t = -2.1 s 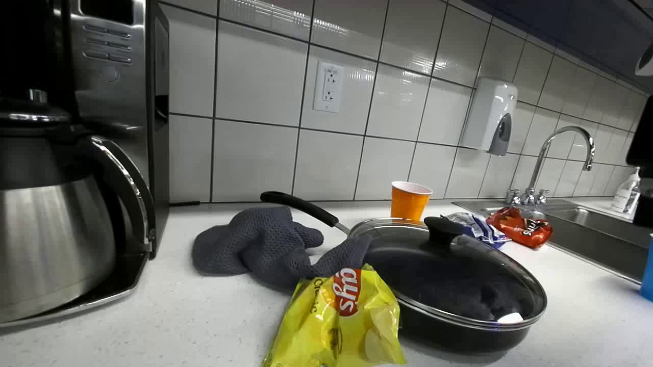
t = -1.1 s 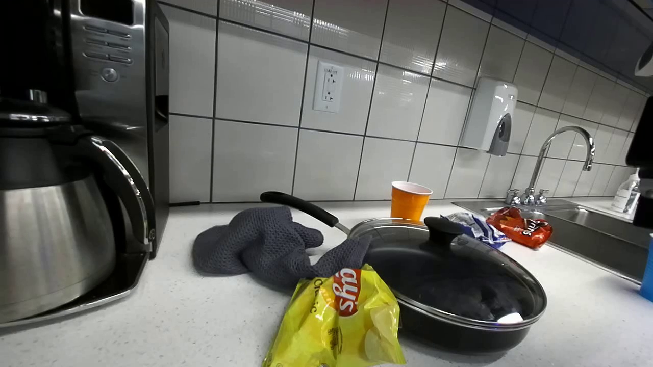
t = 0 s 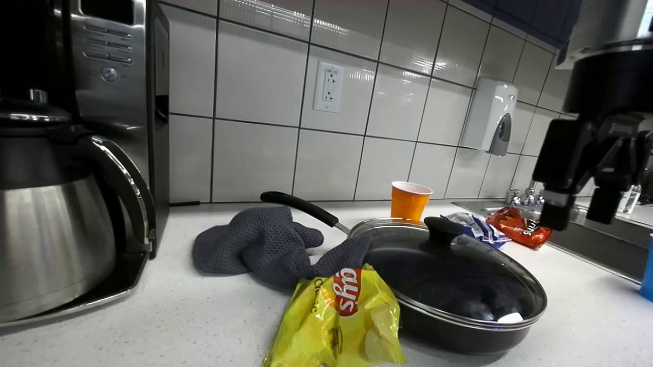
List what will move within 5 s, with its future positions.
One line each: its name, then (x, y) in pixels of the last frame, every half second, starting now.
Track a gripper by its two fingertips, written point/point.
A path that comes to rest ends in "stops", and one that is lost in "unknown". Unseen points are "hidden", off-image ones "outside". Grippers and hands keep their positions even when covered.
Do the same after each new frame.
gripper: (592, 220)/(554, 228) (523, 211)/(485, 222) (480, 210)/(443, 218) (461, 215)/(425, 221) (454, 225)/(417, 233) (450, 227)/(414, 234) (450, 227)/(414, 235) (450, 227)/(414, 235) (453, 228)/(416, 235) (450, 229)/(418, 236) (443, 232)/(420, 237)

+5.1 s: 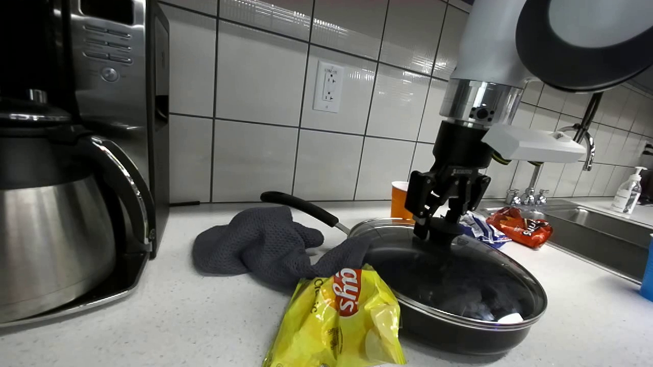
glass lid with black knob: (446, 269) (448, 265) (465, 258) (495, 255) (545, 266) (592, 268) (619, 276) (635, 284) (644, 293) (647, 303) (643, 311)
gripper: (443, 232)/(420, 237) (445, 229)/(421, 234) (461, 220)/(436, 225) (484, 212)/(459, 217) (540, 225)/(514, 229) (589, 228)/(562, 230) (620, 239)/(594, 240) (644, 248)/(618, 249) outside/(628, 257) outside/(630, 267) (647, 276)/(622, 278)

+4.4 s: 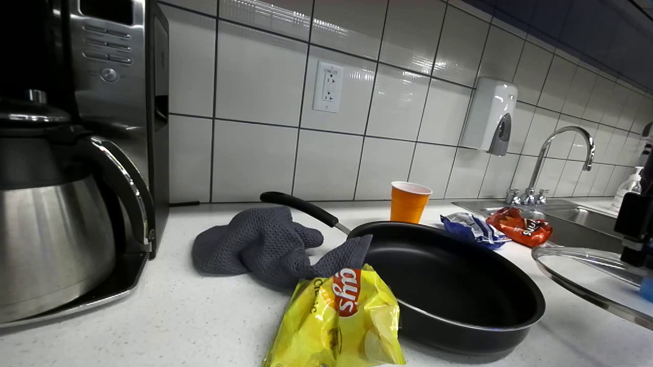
glass lid with black knob: (648, 301) (644, 310) (640, 319) (633, 320) (623, 316) (615, 311) stops
gripper: outside/(631, 265) (648, 273)/(624, 275) (646, 286)/(622, 290) (637, 288)/(613, 292) (626, 286)/(603, 289) (620, 284)/(596, 287) (619, 275)/(589, 279) (611, 255)/(576, 258) (583, 220)/(551, 221) (569, 215)/(537, 216) (569, 215)/(537, 216)

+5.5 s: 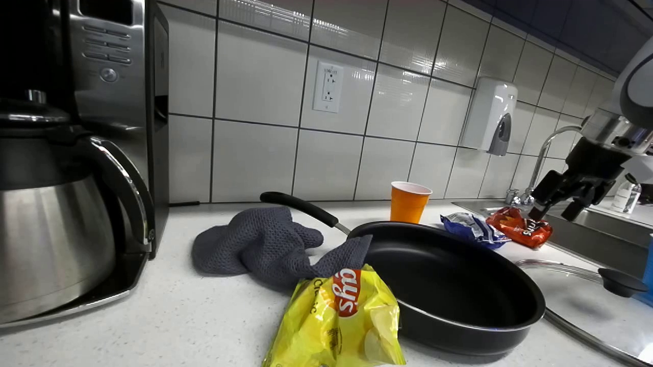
blue and white snack bag: (474, 230) (474, 230) (474, 230) (474, 230) (474, 230) (474, 230) (474, 230) (477, 228) (474, 215) (484, 198) (491, 190)
gripper: (564, 218)/(535, 220) (552, 207)/(531, 211) (539, 210)/(520, 216) (522, 213)/(504, 219) (508, 218)/(490, 223) (500, 220)/(483, 225) (493, 225)/(485, 227) (489, 227)/(489, 227) (487, 212)/(487, 212) (497, 190)/(497, 191) (507, 185)/(507, 185)

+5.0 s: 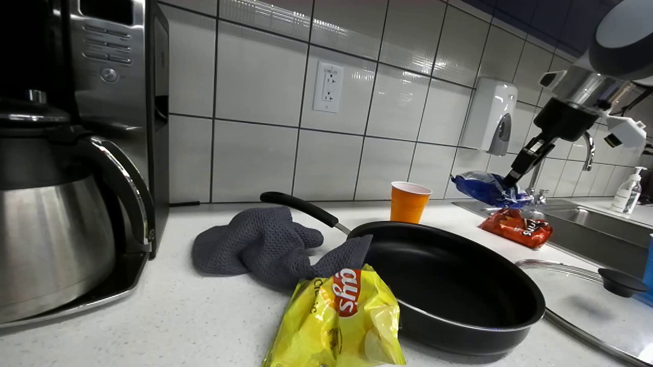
blue and white snack bag: (491, 190) (479, 194) (461, 200) (448, 213) (444, 236) (437, 251) (426, 253) (415, 255) (413, 260) stops
gripper: (507, 185)/(507, 185) (500, 189)/(500, 189) (480, 192)/(480, 192) (468, 202)/(468, 202) (464, 229)/(464, 229) (457, 240)/(457, 240) (443, 239)/(443, 239) (431, 241)/(431, 241) (429, 227)/(433, 237) (443, 197)/(450, 214) (464, 189)/(469, 206)

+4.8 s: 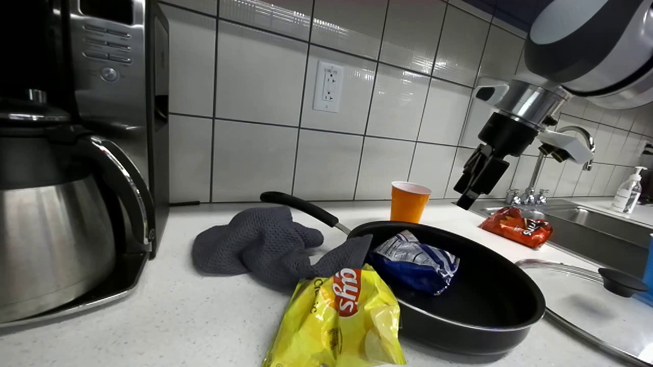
gripper: (457, 191)/(462, 208) (479, 188)/(483, 204) (513, 189)/(515, 204) (559, 193)/(554, 207) (566, 193)/(559, 207) (566, 195)/(559, 209) (559, 201)/(552, 215) (550, 208)/(543, 221) (540, 212)/(534, 226) (536, 218)/(531, 229) (533, 225)/(532, 228)

